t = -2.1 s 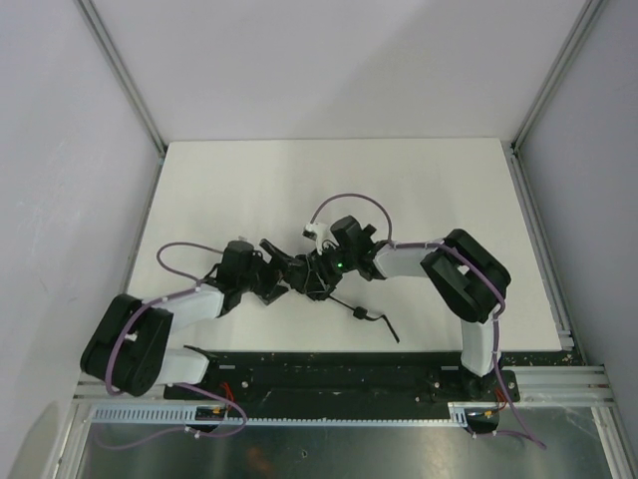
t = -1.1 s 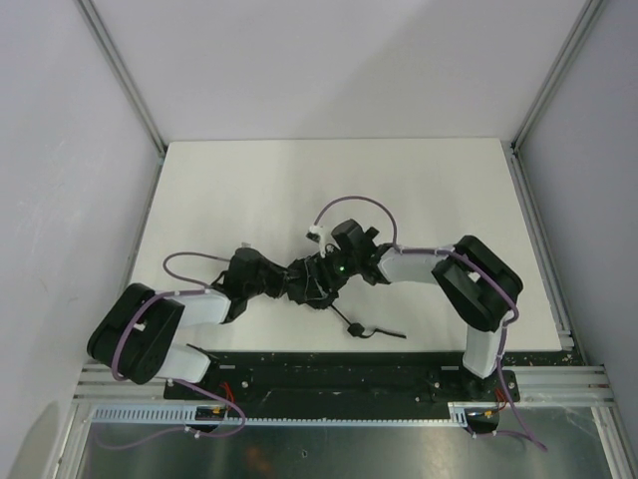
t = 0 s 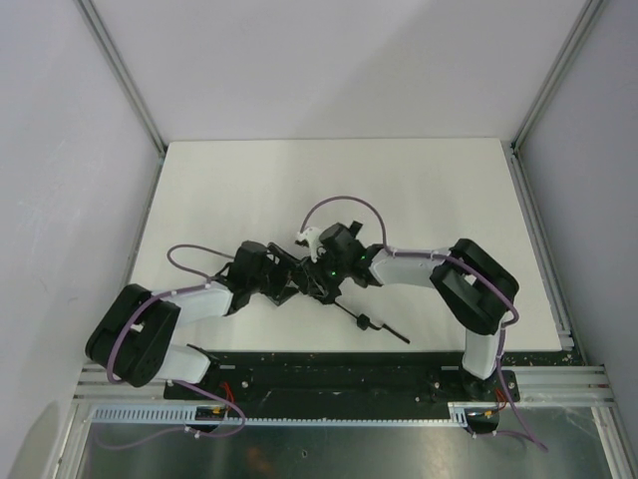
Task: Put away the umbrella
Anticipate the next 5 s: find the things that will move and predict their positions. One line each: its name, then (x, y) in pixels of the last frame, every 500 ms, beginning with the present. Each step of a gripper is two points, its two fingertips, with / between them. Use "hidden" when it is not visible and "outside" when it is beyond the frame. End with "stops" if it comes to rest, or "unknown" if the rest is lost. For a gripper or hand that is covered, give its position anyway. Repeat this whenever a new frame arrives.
robot's right gripper: (311, 291)/(316, 285) (308, 293)/(312, 291) (302, 303)/(322, 286) (312, 299)/(326, 286) (314, 288)/(317, 285) (312, 290)/(315, 287) (313, 293)/(321, 287) (303, 304)/(323, 280) (313, 292)/(318, 286) (307, 289)/(312, 285) (308, 290)/(312, 288)

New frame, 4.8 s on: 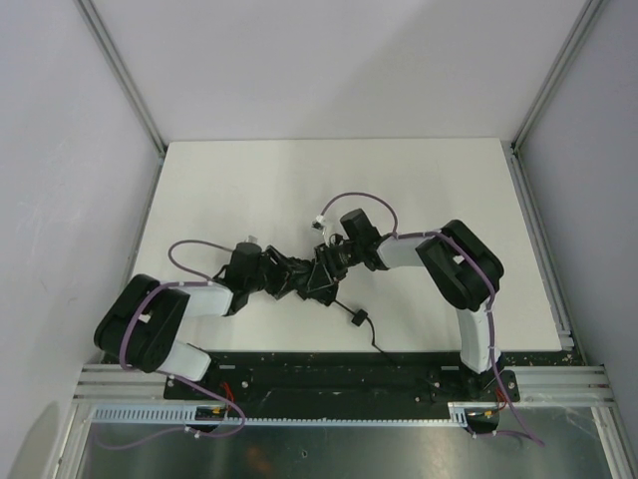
black folding umbrella: (313, 284) (313, 286) (313, 290) (313, 290) (313, 286) (313, 289) (313, 292) (313, 295) (314, 292) (316, 292) (313, 300)
robot's left gripper: (298, 284)/(307, 270) (301, 287)/(307, 276) (300, 291)/(307, 279) (300, 290)/(306, 280) (292, 292)/(308, 271) (303, 283)/(306, 278) (302, 289)/(308, 280) (302, 292)/(308, 283) (295, 296)/(310, 273) (302, 294)/(317, 273) (308, 294)/(315, 283)
robot's right gripper: (308, 290)/(312, 287) (308, 295)/(319, 288) (305, 308)/(323, 284) (313, 297)/(318, 290) (311, 294)/(316, 289) (310, 300)/(313, 298) (303, 305)/(320, 288) (313, 301)/(318, 295) (315, 297)/(322, 290) (311, 301)/(316, 297) (311, 308)/(317, 305)

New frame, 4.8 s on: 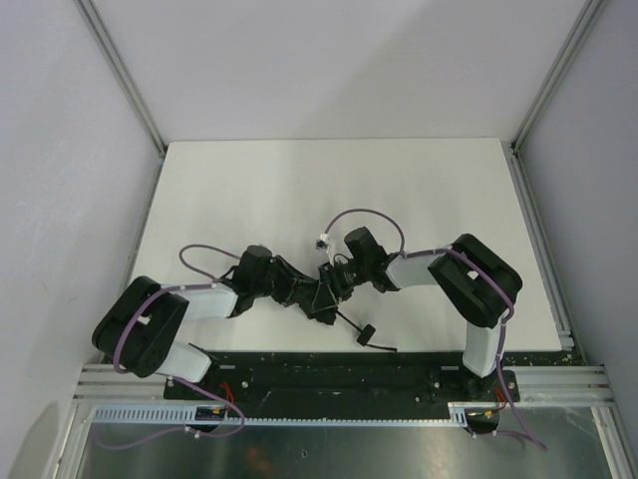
black folding umbrella: (315, 298) (309, 304) (315, 291) (321, 267) (319, 256) (319, 253) (319, 253) (319, 253) (319, 263) (316, 284) (312, 298)
robot's left gripper: (308, 293)/(315, 282) (303, 298)/(311, 288) (309, 274)/(313, 267) (310, 246)/(310, 239) (309, 232)/(306, 225) (308, 231)/(306, 224) (307, 231)/(303, 224) (307, 231)/(303, 224) (308, 235)/(304, 227) (308, 276)/(314, 266) (305, 287)/(312, 276)
robot's right gripper: (312, 307)/(317, 304) (313, 283)/(332, 275) (354, 252)/(372, 263) (350, 258)/(355, 281) (313, 278)/(311, 302) (305, 286)/(301, 307) (305, 273)/(299, 288) (299, 282)/(295, 297) (301, 277)/(301, 277) (329, 254)/(329, 254) (312, 279)/(312, 279)

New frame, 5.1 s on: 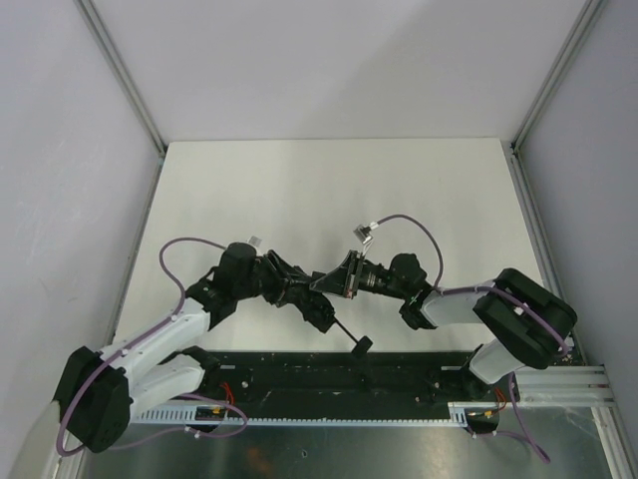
black folding umbrella: (311, 301) (308, 314) (306, 317) (306, 316) (306, 315) (301, 319) (298, 320) (294, 314) (293, 302) (291, 264) (303, 249)
robot's left gripper: (304, 290)/(312, 279) (297, 305)/(306, 293) (292, 308)/(302, 297) (298, 296)/(306, 287) (300, 296)/(309, 287) (299, 303)/(308, 293) (291, 310)/(299, 299) (284, 309)/(291, 296) (283, 299)/(289, 287) (272, 234)/(284, 231) (300, 236)/(315, 241)
robot's right gripper: (309, 285)/(309, 285) (301, 300)/(301, 300) (293, 307)/(293, 307) (287, 308)/(287, 308) (288, 308)/(288, 308) (284, 312)/(284, 312) (276, 322)/(277, 318) (287, 347)/(290, 338) (298, 315)/(309, 288) (357, 261)/(376, 253) (363, 268)/(382, 260)

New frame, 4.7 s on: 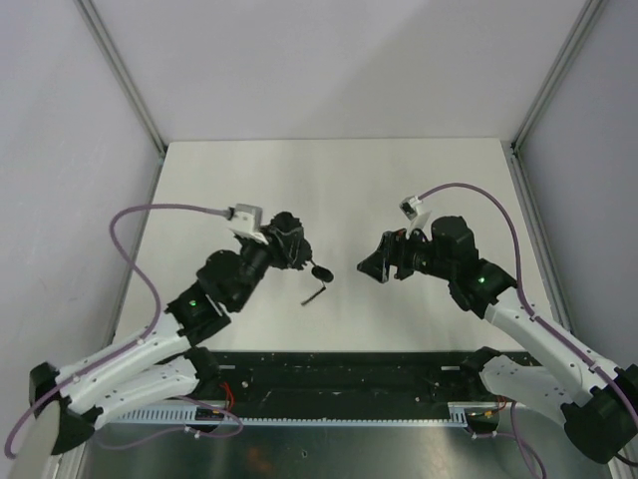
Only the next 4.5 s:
black folding umbrella: (295, 244) (310, 253) (321, 259) (316, 261) (310, 268) (310, 272) (302, 264) (298, 252) (304, 252) (308, 252)
robot's left gripper: (286, 223)/(301, 227) (303, 241)/(319, 246) (317, 239)/(332, 242) (317, 239)/(332, 245) (310, 254)/(325, 259) (311, 257)/(325, 263) (297, 276)/(310, 276) (292, 242)/(311, 236) (268, 204)/(294, 195) (235, 163)/(260, 195)
robot's right gripper: (359, 265)/(378, 257) (364, 270)/(384, 262) (365, 271)/(385, 263) (368, 271)/(388, 264) (367, 273)/(387, 267) (367, 274)/(386, 267) (361, 282)/(381, 275) (347, 293)/(367, 285) (361, 281)/(384, 273) (444, 187)/(488, 183)

